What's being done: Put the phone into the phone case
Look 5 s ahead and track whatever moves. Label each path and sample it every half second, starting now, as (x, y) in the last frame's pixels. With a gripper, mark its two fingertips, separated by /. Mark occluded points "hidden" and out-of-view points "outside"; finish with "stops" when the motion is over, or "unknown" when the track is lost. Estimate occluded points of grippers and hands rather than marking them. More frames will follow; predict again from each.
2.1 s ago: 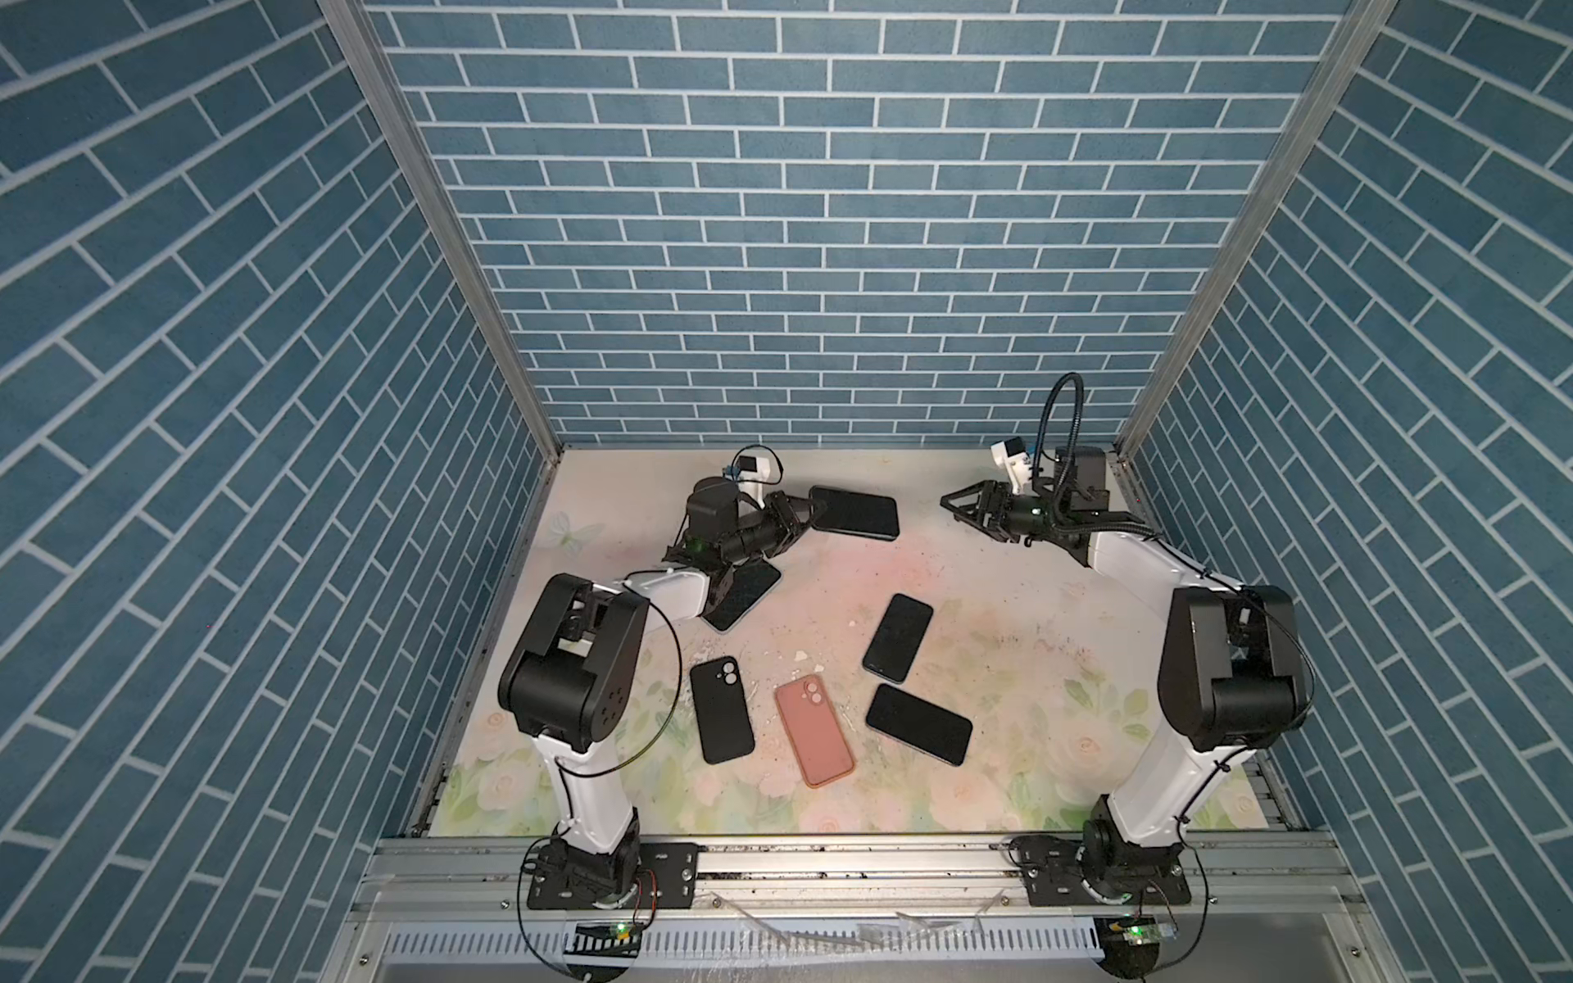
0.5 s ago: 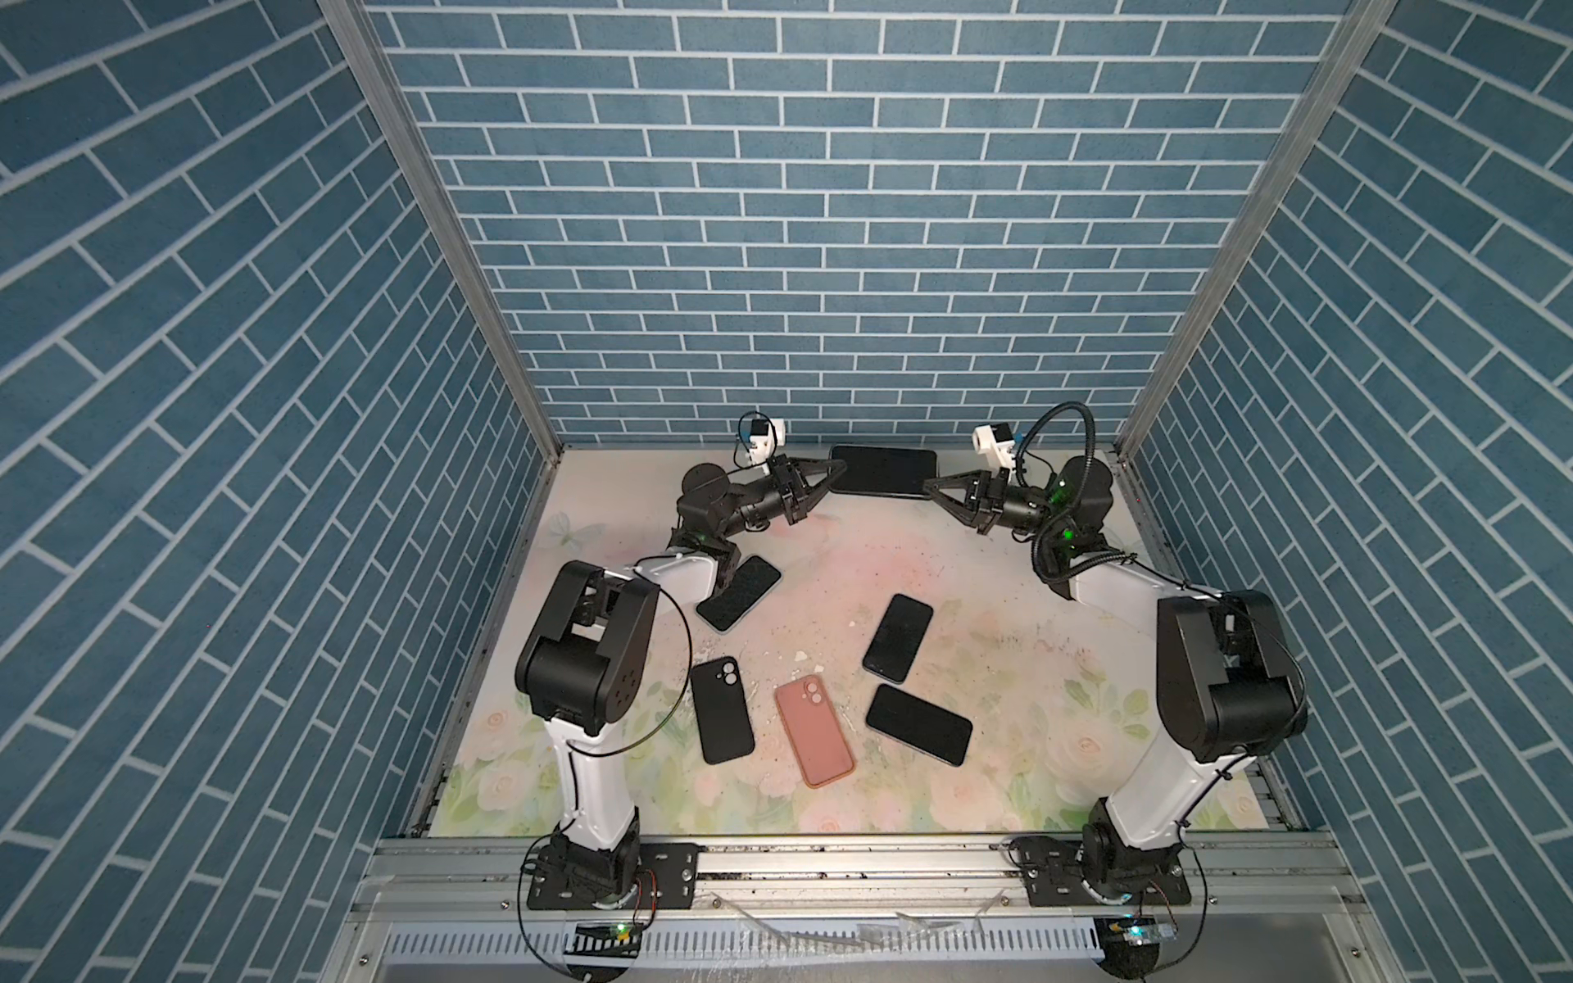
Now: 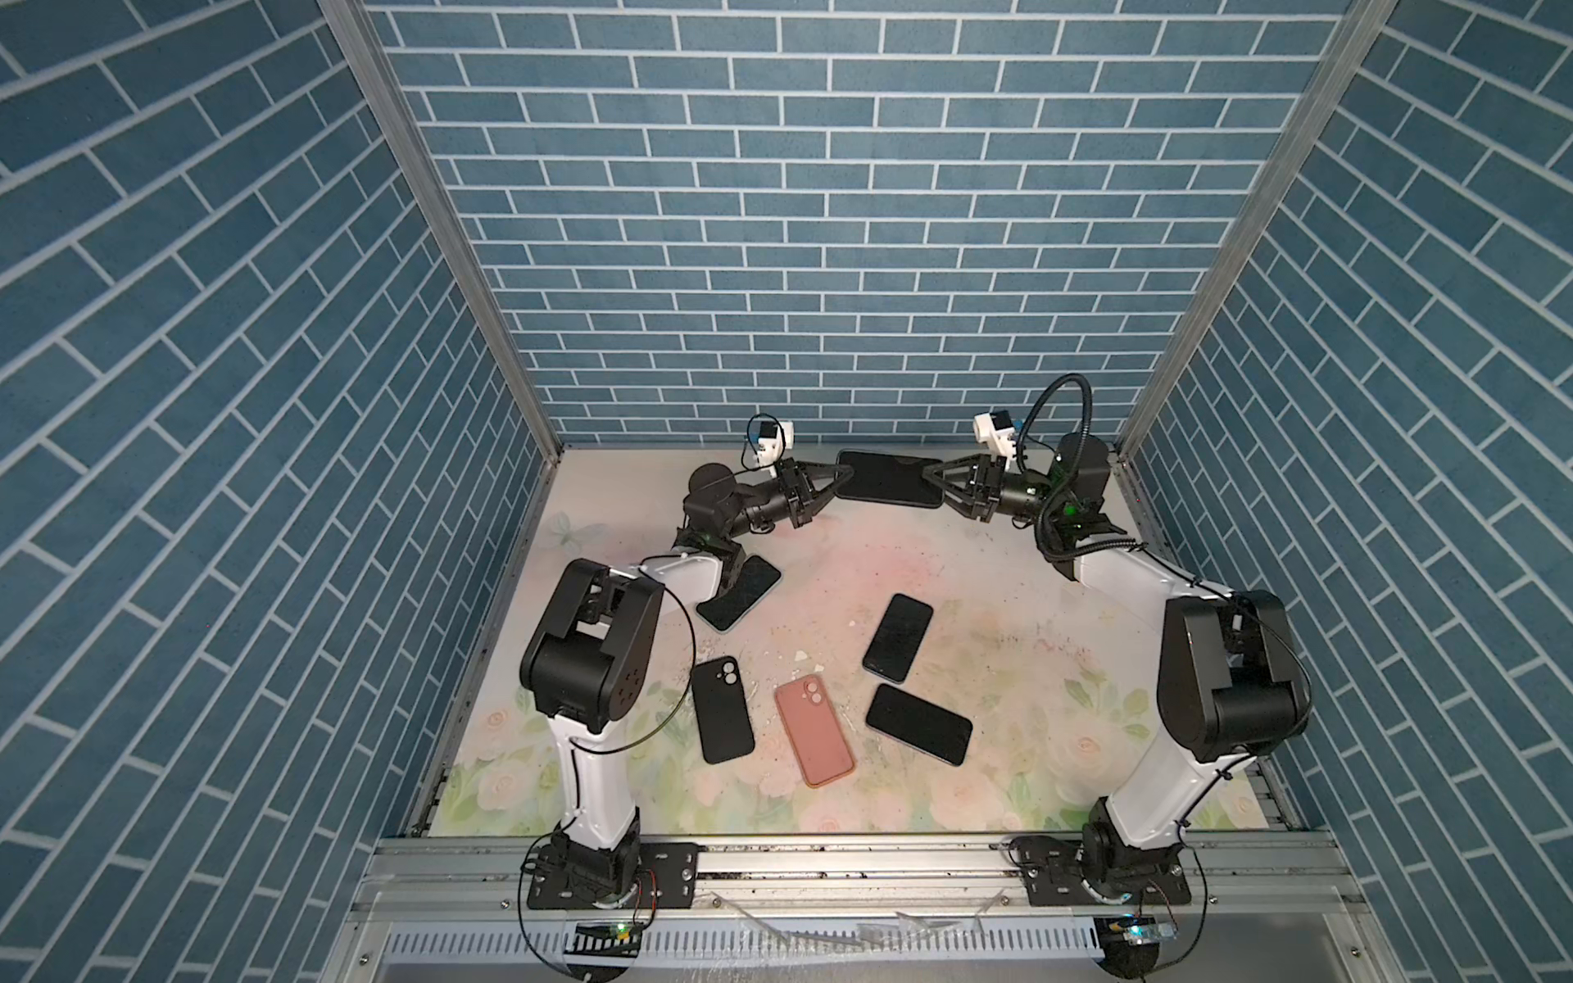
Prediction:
black phone: (890, 479) (898, 485) (900, 494) (903, 502) (900, 504) (894, 513) (869, 541) (838, 557) (826, 557) (823, 567) (823, 575)
robot's left gripper: (852, 473)/(852, 470) (860, 481)/(860, 478) (859, 486)/(860, 483) (864, 491)/(864, 488) (861, 485)/(861, 483) (842, 489)/(850, 479) (773, 488)/(800, 478) (745, 511)/(777, 501) (735, 515)/(767, 504) (734, 516)/(766, 505) (715, 526)/(760, 512)
robot's right gripper: (926, 470)/(925, 480) (927, 461)/(926, 469) (926, 473)/(926, 475) (926, 484)/(927, 486) (922, 481)/(921, 482) (916, 490)/(916, 491) (879, 524)/(881, 525) (851, 536)/(854, 537) (840, 549)/(847, 552) (826, 572)/(845, 577) (840, 580)/(865, 579)

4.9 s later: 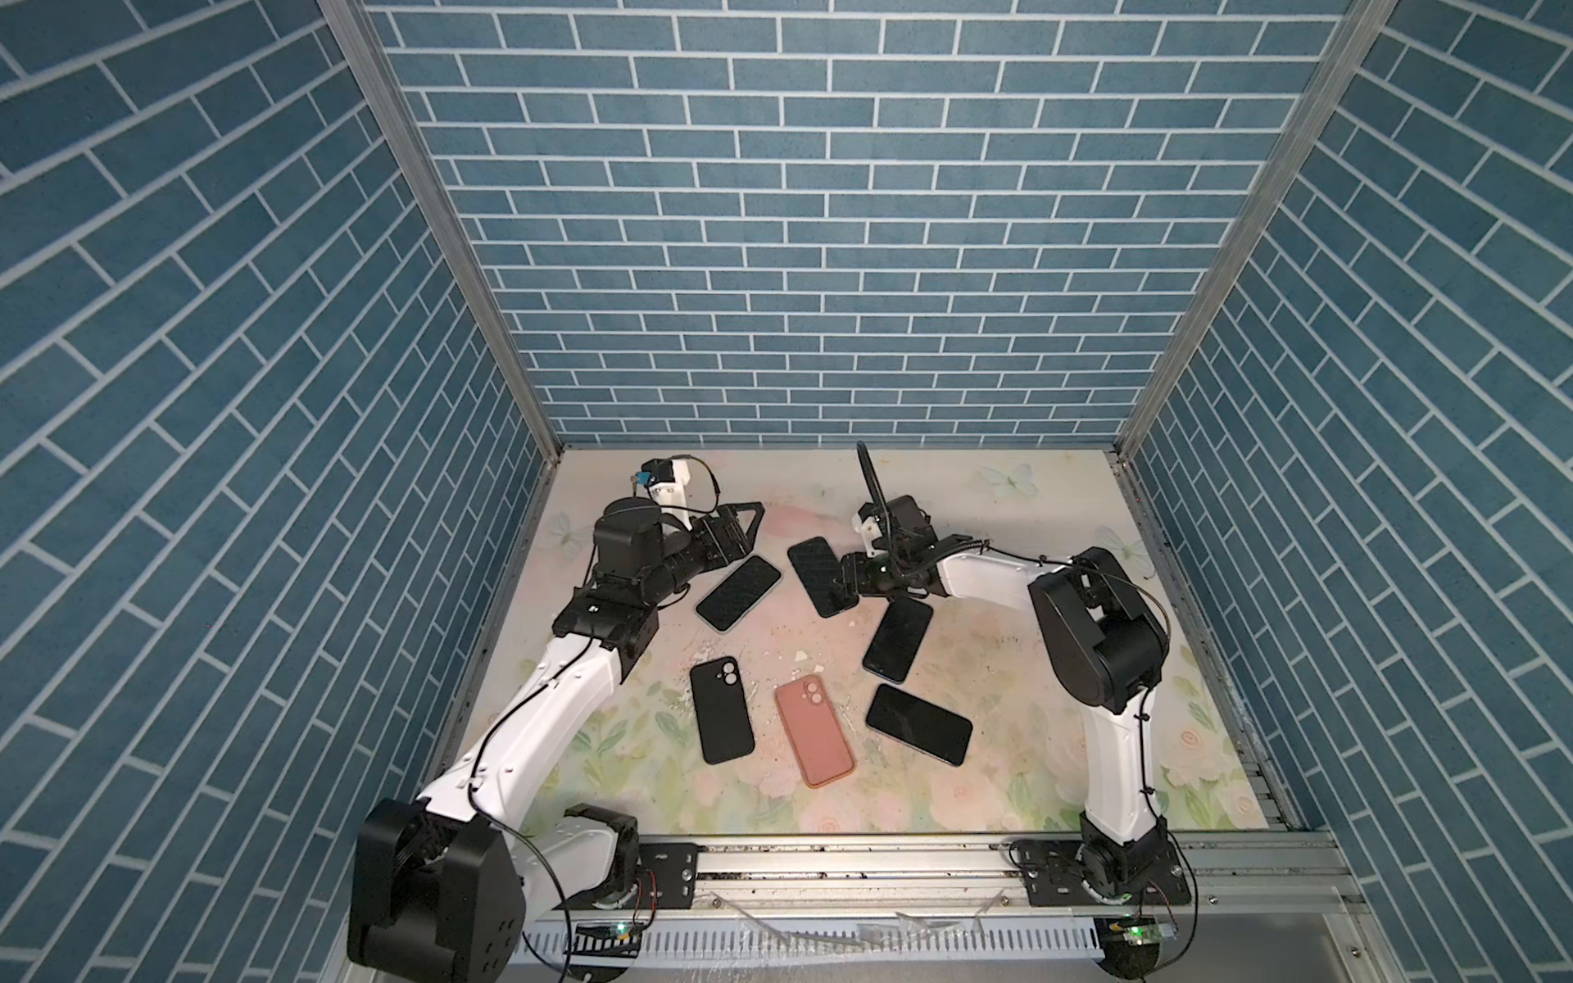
black phone: (919, 723) (919, 723) (919, 723) (919, 723) (919, 723) (919, 723) (919, 723) (923, 723) (926, 711) (931, 706) (918, 660)
robot's left gripper: (723, 520)/(761, 507) (651, 545)/(709, 528) (680, 603)/(732, 591) (767, 676)/(822, 683) (795, 678)/(848, 673) (840, 685)/(885, 684) (856, 705)/(905, 705) (876, 724)/(915, 725) (898, 703)/(922, 702) (916, 694)/(922, 693) (909, 667)/(913, 666)
robot's right gripper: (832, 581)/(856, 581) (903, 515)/(934, 510) (992, 544)/(1040, 553) (991, 579)/(1045, 594) (978, 614)/(1025, 637) (960, 682)/(1010, 706) (942, 710)/(987, 738) (937, 710)/(975, 741) (932, 704)/(965, 733) (934, 705)/(967, 733) (959, 646)/(1001, 668)

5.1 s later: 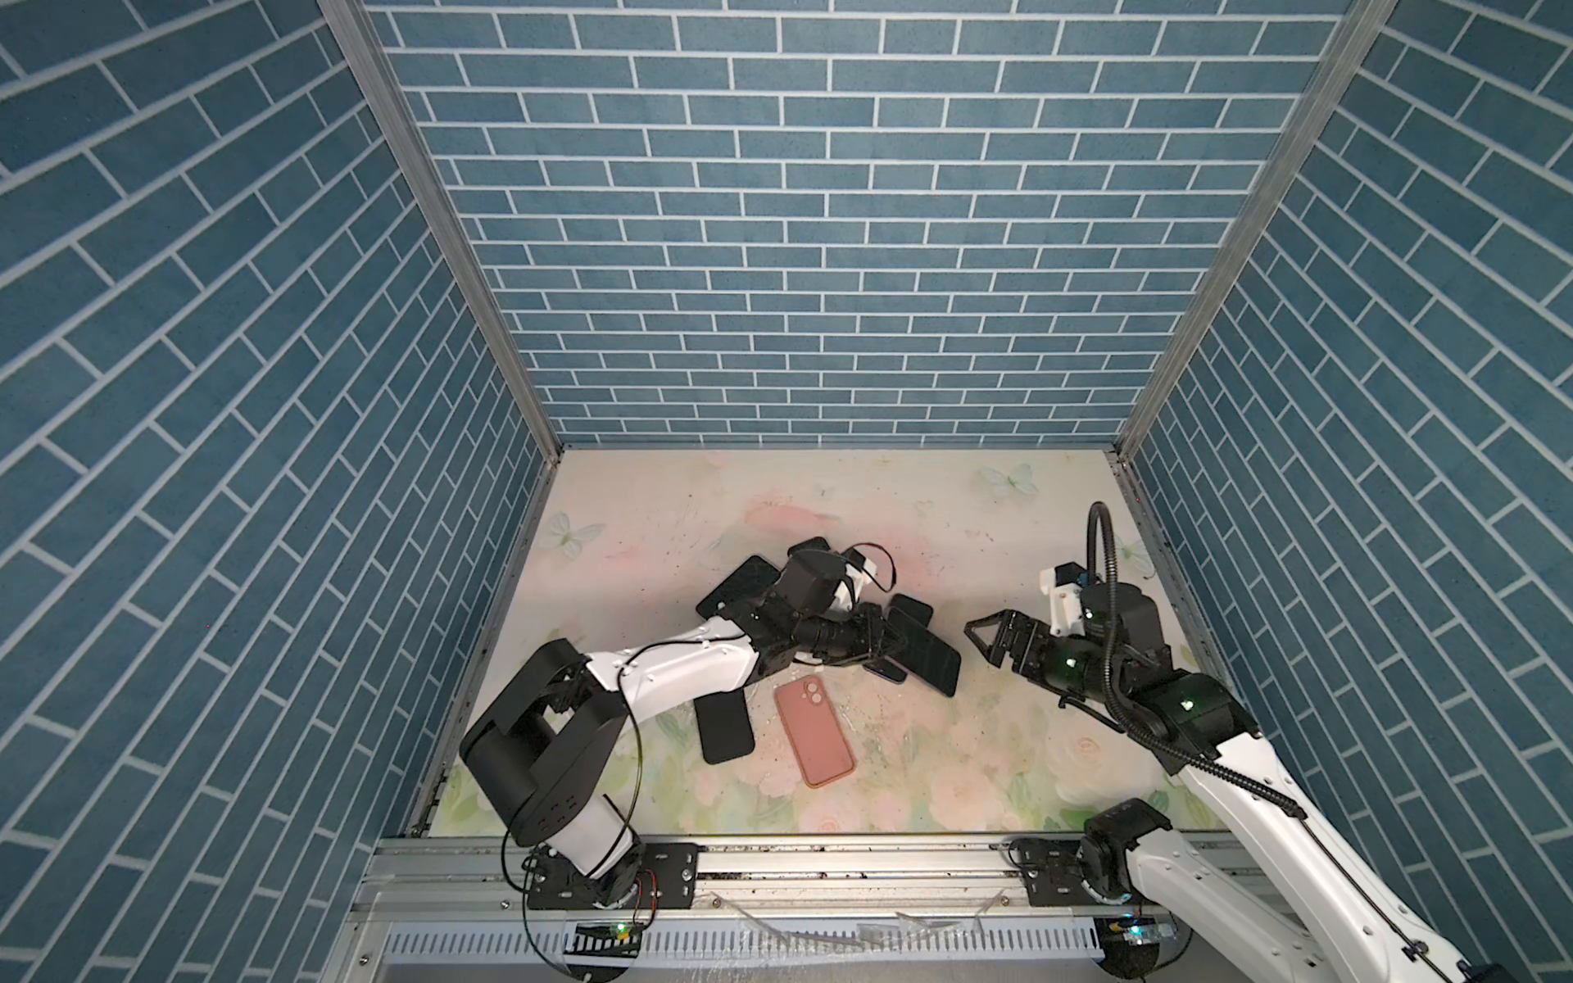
black phone: (914, 649) (907, 538) (919, 531) (922, 521) (925, 536) (928, 558) (933, 583) (932, 592) (934, 595) (936, 597) (978, 580)
black phone case: (720, 708) (720, 708) (720, 708) (720, 708) (720, 708) (720, 708) (720, 708) (720, 708) (725, 703) (742, 681) (794, 661)
robot's left gripper: (902, 641)/(906, 640) (882, 533)/(884, 531) (891, 524)/(893, 522) (893, 522)/(895, 516) (834, 537)/(856, 508) (681, 616)/(730, 626) (688, 639)/(724, 667) (694, 655)/(721, 678) (703, 661)/(713, 668) (703, 656)/(704, 657) (743, 642)/(743, 642)
robot's right gripper: (970, 627)/(1012, 648) (950, 554)/(964, 579) (938, 518)/(938, 534) (930, 524)/(929, 528) (928, 529)/(928, 530) (938, 568)/(939, 569) (941, 584)/(941, 585) (942, 592)/(943, 593) (946, 595)/(946, 596) (949, 597)/(949, 598) (984, 580)/(985, 581)

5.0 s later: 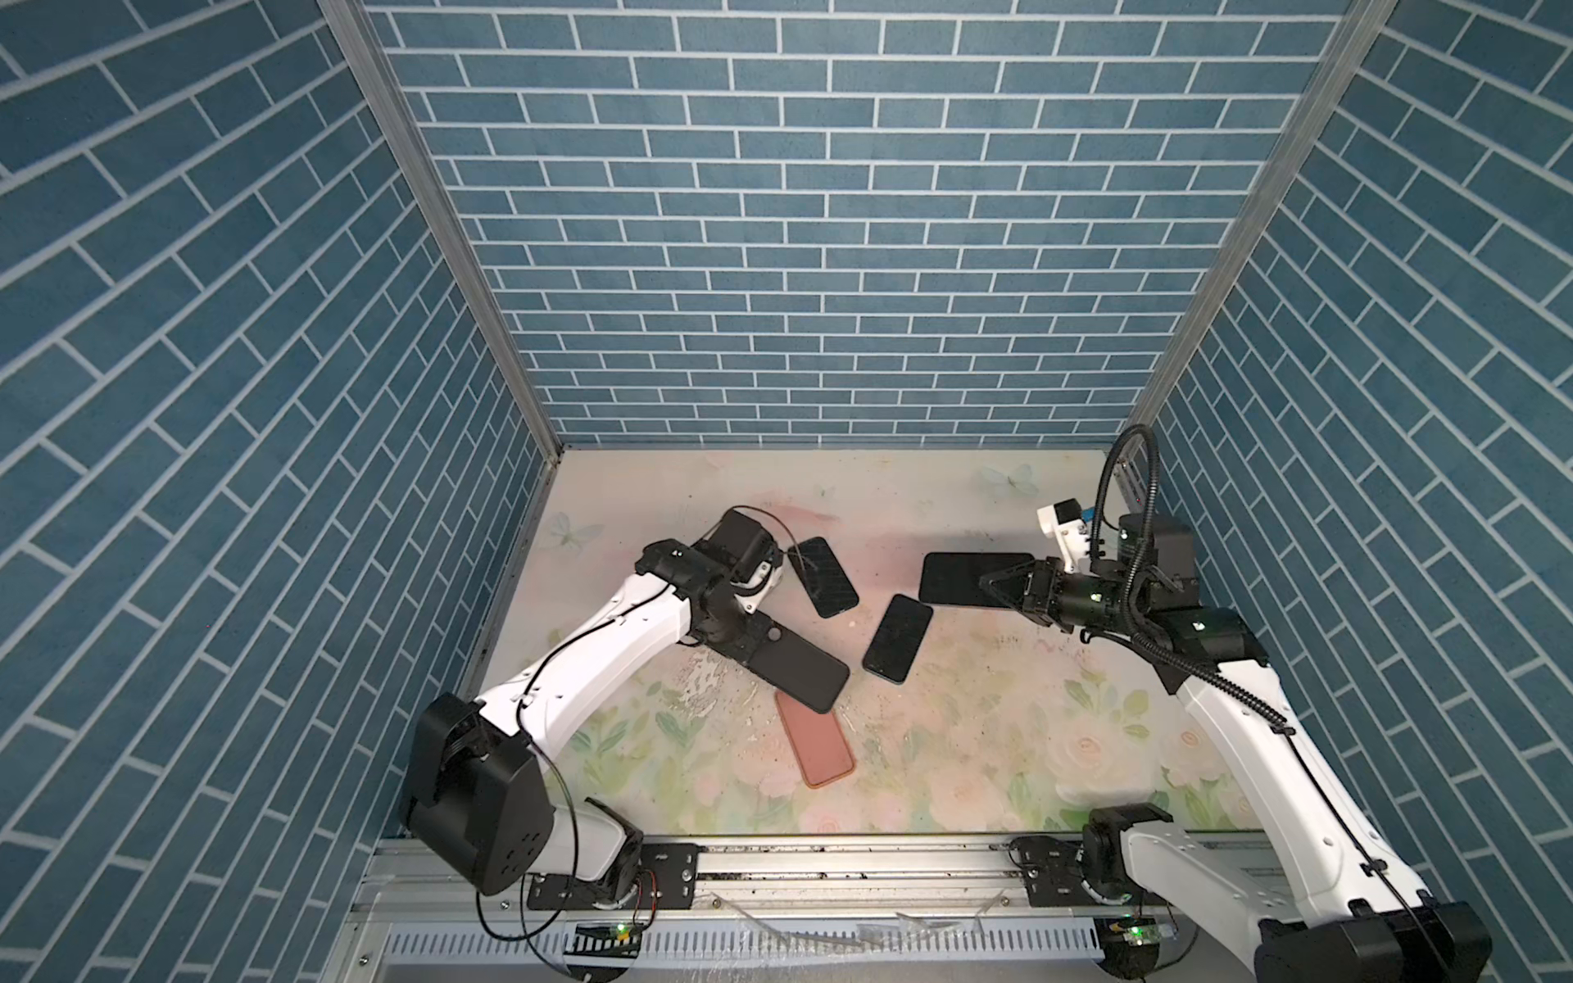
black phone: (978, 580) (1017, 613) (1025, 652) (1005, 693) (977, 720) (955, 726) (937, 727) stops
black phone case: (794, 661) (899, 733) (938, 757) (934, 753) (932, 752) (928, 748) (933, 737) stops
robot's left gripper: (742, 642)/(743, 642) (861, 746)/(862, 746) (886, 775)/(887, 775) (871, 757)/(883, 756) (844, 711)/(900, 705) (867, 725)/(921, 722) (876, 745)/(922, 737) (876, 739)/(919, 729) (866, 726)/(908, 715) (865, 724)/(907, 713) (851, 724)/(900, 713)
robot's right gripper: (983, 580)/(985, 581) (1026, 604)/(1028, 605) (1031, 658)/(1034, 659) (1006, 695)/(1008, 696) (984, 718)/(986, 719) (955, 734)/(958, 735) (946, 729)/(949, 731) (931, 730)/(933, 731) (922, 735)/(924, 736) (936, 732)/(951, 738) (949, 725)/(976, 730)

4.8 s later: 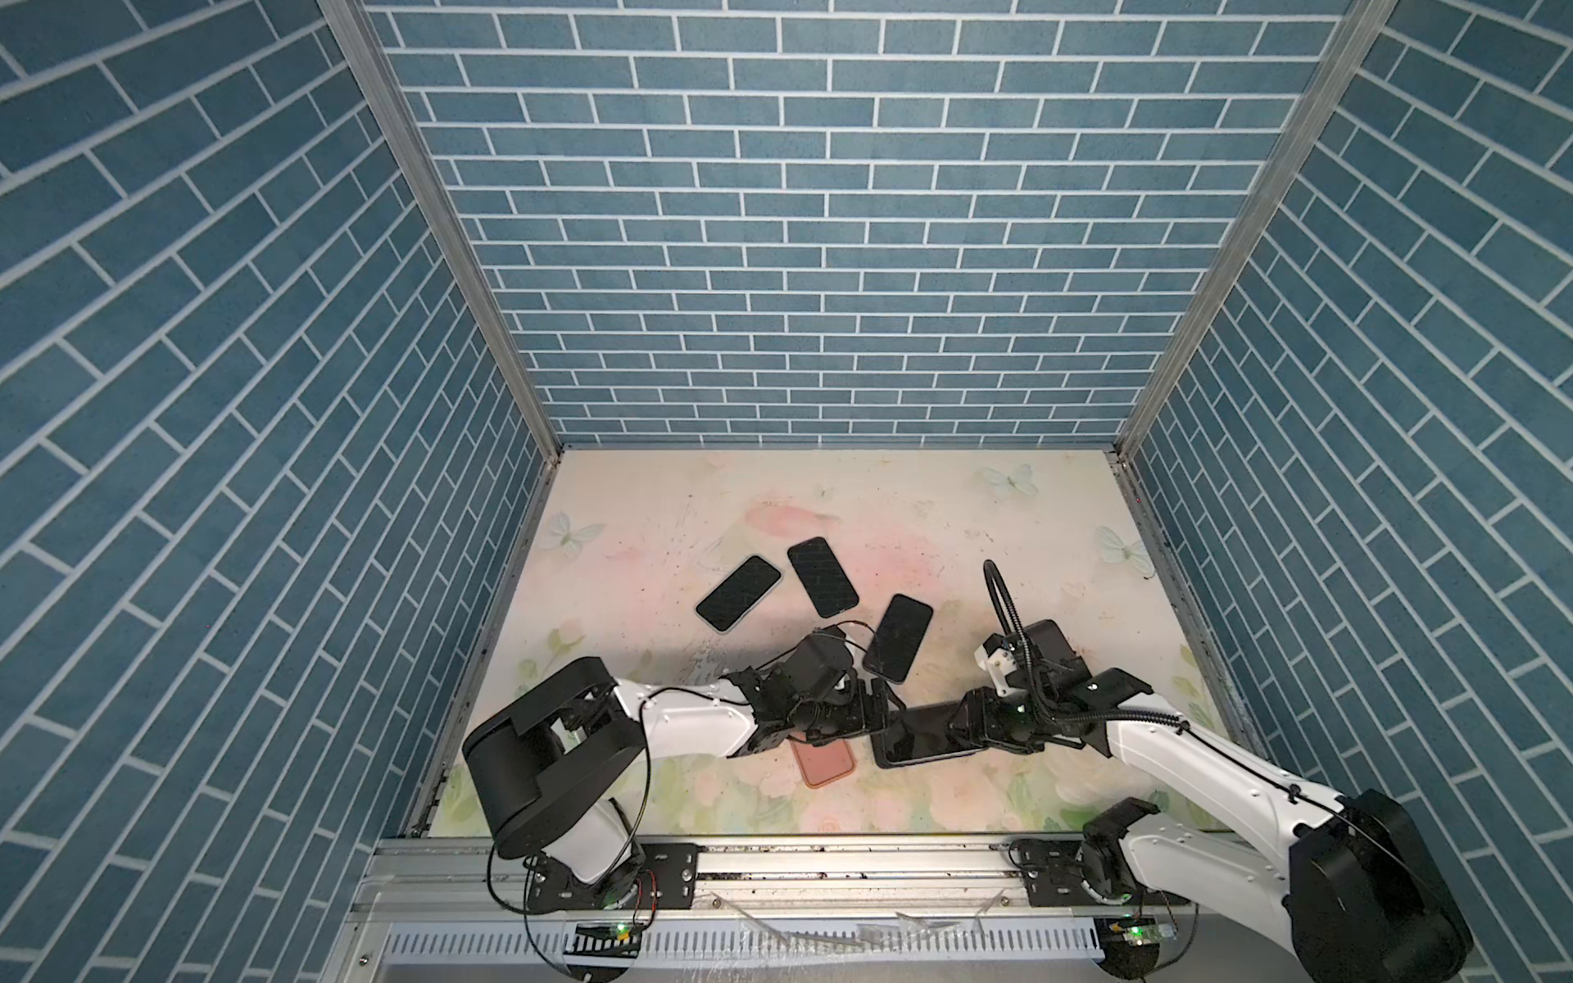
robot's left gripper: (857, 723)/(904, 711) (860, 729)/(902, 721) (880, 727)/(913, 719) (891, 723)/(908, 720) (884, 723)/(910, 721) (864, 722)/(906, 722) (855, 733)/(895, 736) (874, 725)/(890, 727) stops

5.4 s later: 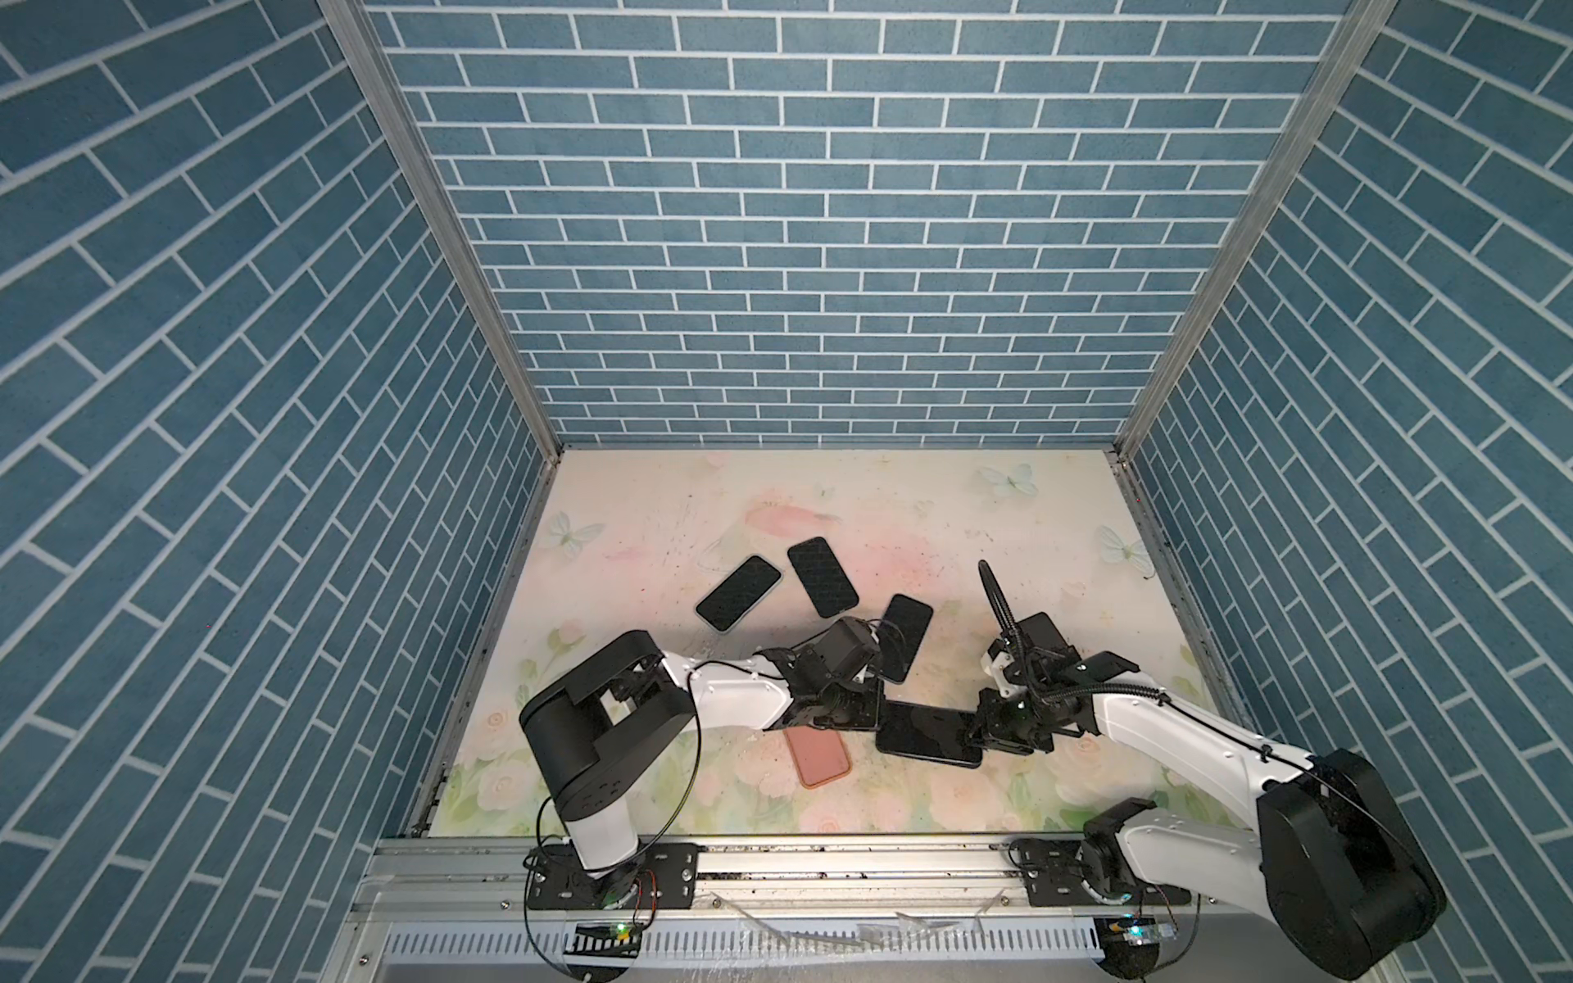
black phone: (929, 732) (929, 729) (930, 727) (930, 727) (920, 724) (911, 723) (900, 709) (885, 665) (907, 595) (931, 556) (936, 536)
black phone case: (929, 735) (929, 731) (930, 730) (930, 729) (920, 727) (911, 725) (900, 711) (885, 666) (907, 597) (931, 557) (936, 538)
robot's left gripper: (876, 724)/(886, 724) (872, 722)/(898, 723) (871, 725)/(897, 726) (881, 731)/(907, 730) (884, 735)/(902, 734) (882, 737)/(898, 734) (884, 732)/(896, 730) (876, 670)/(880, 670) (898, 601)/(900, 600) (907, 549)/(908, 548) (911, 535)/(911, 532)
robot's right gripper: (964, 741)/(975, 744) (945, 723)/(981, 730) (944, 718)/(983, 726) (939, 715)/(975, 727) (934, 713)/(958, 724) (941, 718)/(953, 724) (940, 683)/(966, 698) (992, 597)/(1017, 615) (999, 560)/(1008, 573) (1001, 538)/(998, 546) (993, 525)/(987, 532)

